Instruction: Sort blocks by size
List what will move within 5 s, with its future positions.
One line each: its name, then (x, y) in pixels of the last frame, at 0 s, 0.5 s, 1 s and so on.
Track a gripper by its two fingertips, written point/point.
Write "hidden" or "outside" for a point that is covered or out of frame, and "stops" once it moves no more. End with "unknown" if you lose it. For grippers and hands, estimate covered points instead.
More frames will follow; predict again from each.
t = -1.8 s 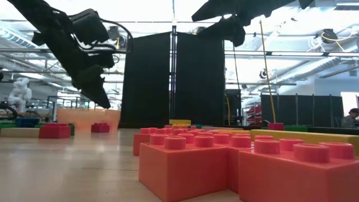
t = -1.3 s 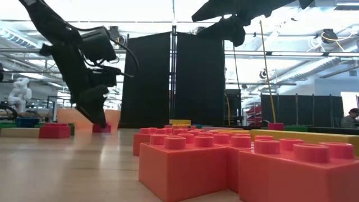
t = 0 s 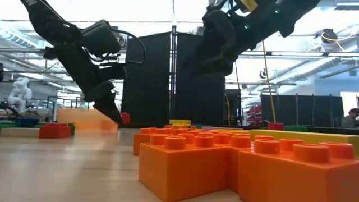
small red block: (123, 118) (119, 107) (115, 96) (107, 93) (102, 95) hidden hidden hidden hidden hidden hidden
robot's left gripper: (119, 121)/(121, 122) (121, 107)/(124, 108) (116, 92)/(121, 92) (102, 96)/(107, 97) (96, 96)/(104, 98) (93, 99)/(100, 101) (96, 107)/(103, 106) (90, 95)/(96, 93) (51, 93)/(57, 89) (33, 100)/(37, 97) (33, 103)/(36, 101)
robot's right gripper: (183, 66)/(189, 75) (181, 62)/(186, 72) (181, 62)/(186, 72) (181, 62)/(186, 72) (181, 62)/(186, 72) (181, 61)/(186, 72) (181, 62)/(186, 72) (184, 71)/(189, 79) (178, 85)/(179, 96) (178, 98)/(179, 109) (178, 97)/(179, 108)

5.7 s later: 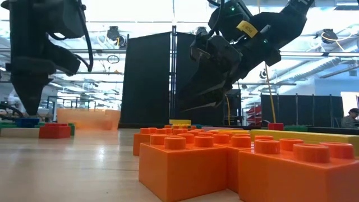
small blue block: (27, 123) (27, 123) (31, 122) (51, 117) (85, 100) (102, 92) (105, 89) (102, 92) (101, 98) (100, 101) hidden
robot's left gripper: (30, 112)/(31, 114) (31, 117)/(33, 119) (29, 122)/(29, 124) (46, 117)/(46, 118) (86, 97)/(87, 98) (106, 87)/(108, 88) (103, 86)/(105, 87) (100, 89)/(103, 90) (98, 97)/(101, 98) (96, 96)/(102, 99) (102, 86)/(106, 87)
robot's right gripper: (178, 97)/(179, 108) (178, 96)/(179, 107) (178, 96)/(179, 107) (176, 93)/(178, 105) (177, 93)/(178, 105) (177, 94)/(178, 106) (177, 94)/(178, 106) (177, 94)/(178, 106) (178, 95)/(179, 107) (179, 97)/(180, 108) (177, 89)/(179, 98)

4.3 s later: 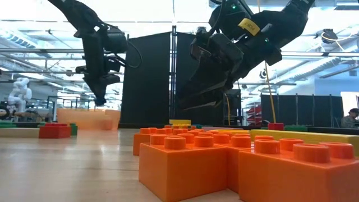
small red block: (55, 131) (55, 131) (55, 131) (55, 131) (55, 131) (55, 131) (55, 131) (61, 126) (81, 107) (93, 99) (104, 91)
robot's left gripper: (97, 96)/(101, 99) (97, 91)/(101, 94) (93, 89)/(90, 87) (91, 87)/(80, 84) (79, 100)/(65, 99) (68, 120)/(52, 123) (67, 132)/(45, 138) (68, 132)/(55, 136) (90, 105)/(84, 107) (102, 93)/(102, 96) (102, 91)/(107, 93)
robot's right gripper: (178, 95)/(179, 107) (179, 97)/(180, 108) (182, 84)/(182, 94) stops

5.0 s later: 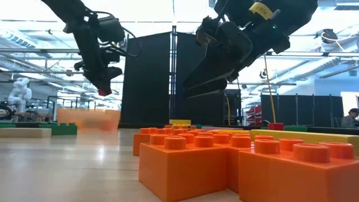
long yellow block: (305, 143) (305, 143) (305, 143) (305, 143) (305, 143) (305, 143) (305, 143) (305, 143) (301, 141) (288, 137) (261, 132)
flat pink block: (220, 130) (220, 130) (220, 130) (220, 130) (220, 130) (220, 130) (220, 130) (220, 130) (220, 130) (222, 129) (230, 127)
robot's left gripper: (102, 91)/(107, 93) (99, 90)/(106, 92) (99, 90)/(108, 92) (126, 90)/(128, 88) (142, 57)/(133, 49) (144, 61)/(123, 55) (177, 83)/(161, 82) (180, 87)/(164, 88) (180, 90)/(164, 91) stops
robot's right gripper: (184, 85)/(183, 95) (184, 86)/(184, 96) (185, 87)/(185, 97) (184, 95)/(188, 99) (182, 93)/(189, 100) (179, 81)/(186, 92) (226, 84)/(223, 101) (237, 93)/(228, 102) (246, 132)/(236, 131) (252, 138)/(242, 135) (256, 132)/(251, 131)

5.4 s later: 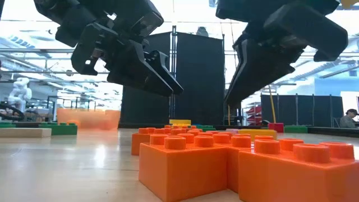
long yellow block: (257, 137) (259, 137) (259, 137) (248, 134) (213, 114) (183, 85) (175, 81) (169, 69) (169, 62) (165, 36) (144, 46)
robot's left gripper: (181, 92)/(170, 93) (180, 94)/(170, 93) (177, 98)/(168, 98) (176, 98)/(168, 97) (176, 87)/(159, 94) (185, 73)/(168, 90) (184, 70)/(168, 90) (181, 67)/(171, 81) (182, 63)/(176, 73) (171, 36)/(166, 43) (147, 35)/(147, 37)
robot's right gripper: (230, 102)/(230, 101) (274, 121)/(266, 119) (281, 149)/(256, 140) (261, 147)/(251, 142) (223, 117)/(221, 114) (192, 91)/(191, 95) (182, 82)/(181, 89) (172, 72)/(174, 81) (168, 65)/(171, 78) (207, 36)/(212, 43) (223, 73)/(227, 73)

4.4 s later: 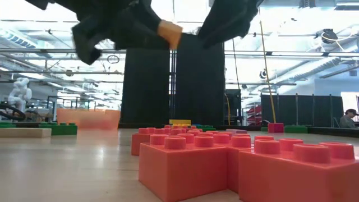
long yellow block: (169, 34) (148, 44) (127, 53) (116, 80) (106, 98) (102, 107) hidden hidden hidden hidden hidden
robot's left gripper: (175, 38)/(170, 45) (152, 34)/(152, 36) (127, 56)/(129, 57) (116, 81)/(120, 81) (104, 102)/(108, 102) (101, 109)/(105, 109) (100, 109)/(106, 109) (121, 104)/(124, 103) (139, 97)/(141, 97) (145, 94)/(140, 91) (144, 93)/(140, 91)
robot's right gripper: (201, 39)/(205, 48) (221, 65)/(226, 66) (218, 74)/(223, 74) (222, 77)/(227, 76) (221, 80)/(227, 79) (225, 84)/(231, 83) (224, 85)/(230, 84) (223, 86)/(230, 84) (234, 91)/(240, 88) (250, 93)/(253, 90) (237, 97)/(246, 96)

